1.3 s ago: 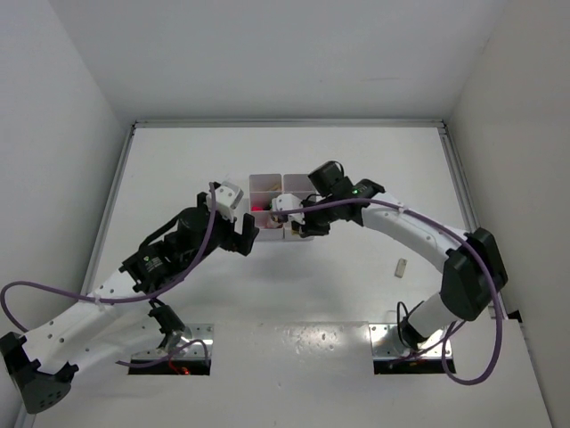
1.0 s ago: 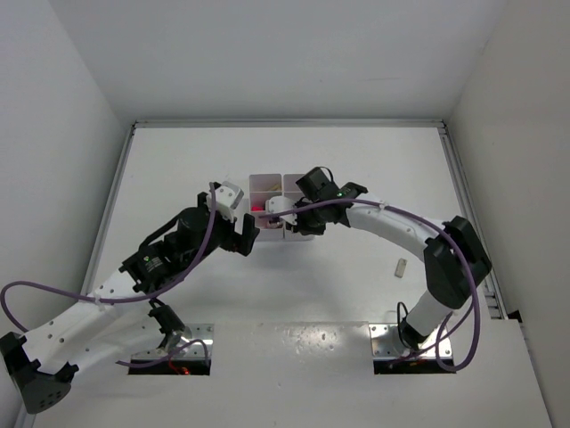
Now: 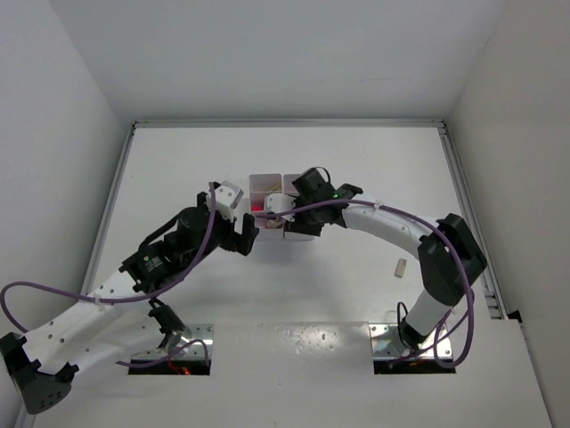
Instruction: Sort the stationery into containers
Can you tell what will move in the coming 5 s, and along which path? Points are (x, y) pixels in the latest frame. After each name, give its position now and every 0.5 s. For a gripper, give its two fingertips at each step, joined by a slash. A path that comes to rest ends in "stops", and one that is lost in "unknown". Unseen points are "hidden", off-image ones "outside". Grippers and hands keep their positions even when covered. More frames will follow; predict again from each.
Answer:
white rectangular eraser: (401, 267) hidden hidden hidden hidden hidden hidden hidden (350, 223) (314, 218) (294, 217)
robot's left gripper: (229, 212)/(257, 227) (240, 219)/(246, 222) (234, 216)/(259, 230) (235, 216)/(260, 232) (236, 218)/(261, 233) (237, 218)/(261, 233) (237, 218)/(261, 233) (236, 218)/(261, 233) (233, 216)/(258, 230) (224, 212)/(251, 224) (223, 212)/(251, 224)
robot's right gripper: (305, 229)/(306, 216) (351, 235)/(351, 235) (401, 287)/(393, 257) (401, 283)/(398, 254) (413, 286)/(406, 258) (418, 281)/(412, 260) (416, 263)/(415, 262) (386, 226)/(386, 225) (351, 221)/(351, 219) (302, 218)/(302, 217) (293, 218)/(293, 216)

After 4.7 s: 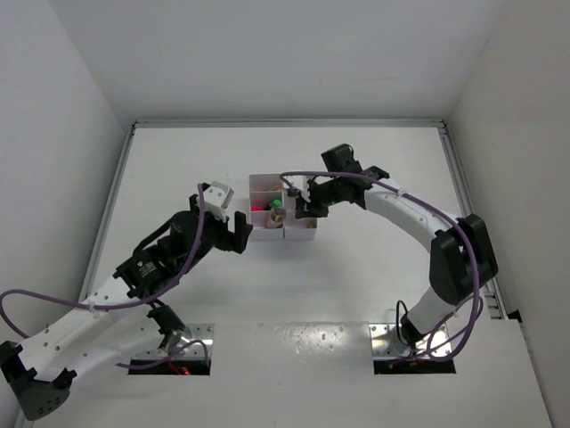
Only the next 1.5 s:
white rectangular eraser: (301, 217) (294, 217) hidden (292, 225)
robot's right gripper: (296, 214)/(296, 213) (292, 221)/(292, 219) (293, 222)/(292, 215) (321, 148)/(352, 129)

